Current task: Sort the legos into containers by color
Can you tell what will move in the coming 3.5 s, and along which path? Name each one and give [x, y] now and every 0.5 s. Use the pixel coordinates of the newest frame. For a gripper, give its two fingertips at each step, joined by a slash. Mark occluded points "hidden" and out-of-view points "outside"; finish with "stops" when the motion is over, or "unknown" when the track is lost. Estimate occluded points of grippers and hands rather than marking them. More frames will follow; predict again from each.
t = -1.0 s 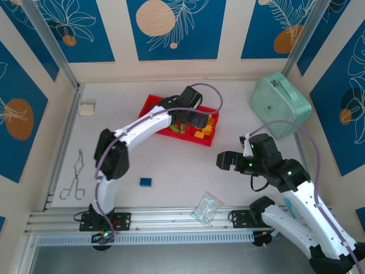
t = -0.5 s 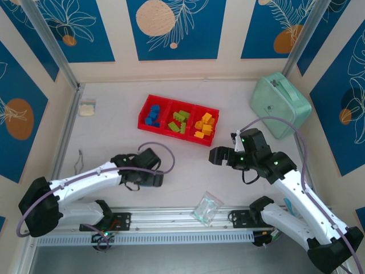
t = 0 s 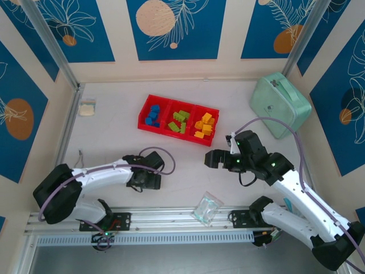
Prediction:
robot's left gripper: [136, 182]/[154, 184] [143, 179]/[151, 180] [138, 135]/[146, 134] [147, 115]/[160, 114] [122, 119]/[143, 118] [97, 147]/[120, 144] [100, 148]/[121, 147] [109, 136]/[129, 137]
robot's right gripper: [207, 159]/[225, 162] [209, 158]/[227, 161] [207, 153]/[225, 155] [213, 154]/[232, 155] [213, 153]/[233, 151] [225, 152]/[245, 147] [225, 134]/[244, 130] [231, 126]/[249, 125]

